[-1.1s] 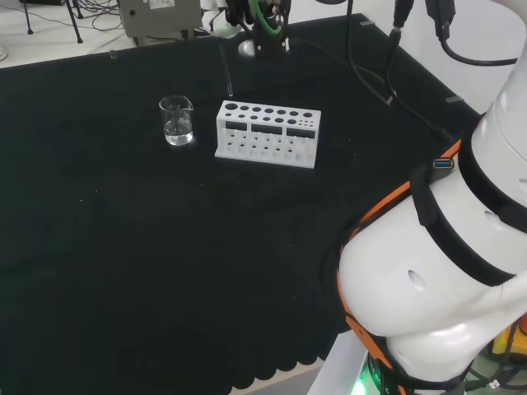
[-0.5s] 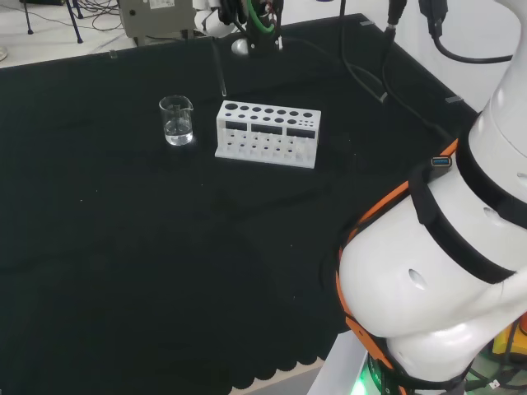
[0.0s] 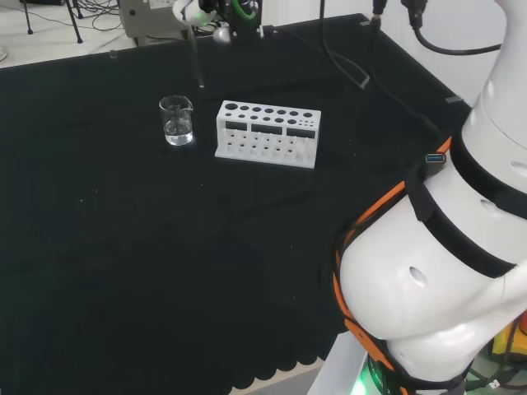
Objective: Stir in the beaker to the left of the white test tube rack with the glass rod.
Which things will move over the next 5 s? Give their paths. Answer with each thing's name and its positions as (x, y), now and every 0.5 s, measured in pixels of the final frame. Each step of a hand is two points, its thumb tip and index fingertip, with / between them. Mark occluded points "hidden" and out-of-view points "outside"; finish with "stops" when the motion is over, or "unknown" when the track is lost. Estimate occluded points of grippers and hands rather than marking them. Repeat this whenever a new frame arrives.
glass rod: (194, 47) (176, 51) (158, 54) (159, 60) (168, 70) (177, 81) (175, 90) (168, 90) (170, 86) (176, 88) (175, 92)
five-fingered robot hand: (189, 17)/(180, 12) (172, 21)/(162, 15) (154, 24)/(144, 19) (157, 29)/(147, 24) (166, 39)/(156, 35) (175, 51)/(165, 48) (173, 60)/(163, 58) (166, 60)/(156, 58) (167, 56)/(157, 54) (174, 58)/(164, 56) (173, 62)/(163, 60)

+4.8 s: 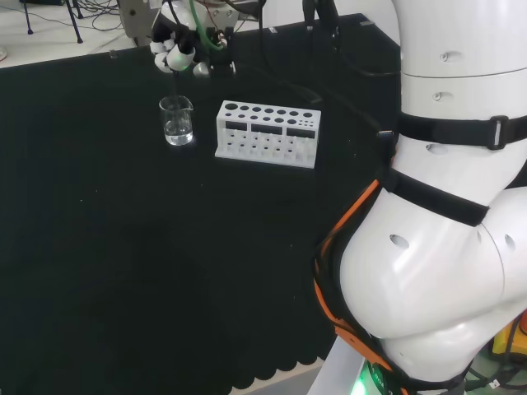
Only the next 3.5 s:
robot's hand: (169, 57) (152, 54) (157, 41) (178, 56) (170, 54) (151, 54) (166, 51) (173, 52)

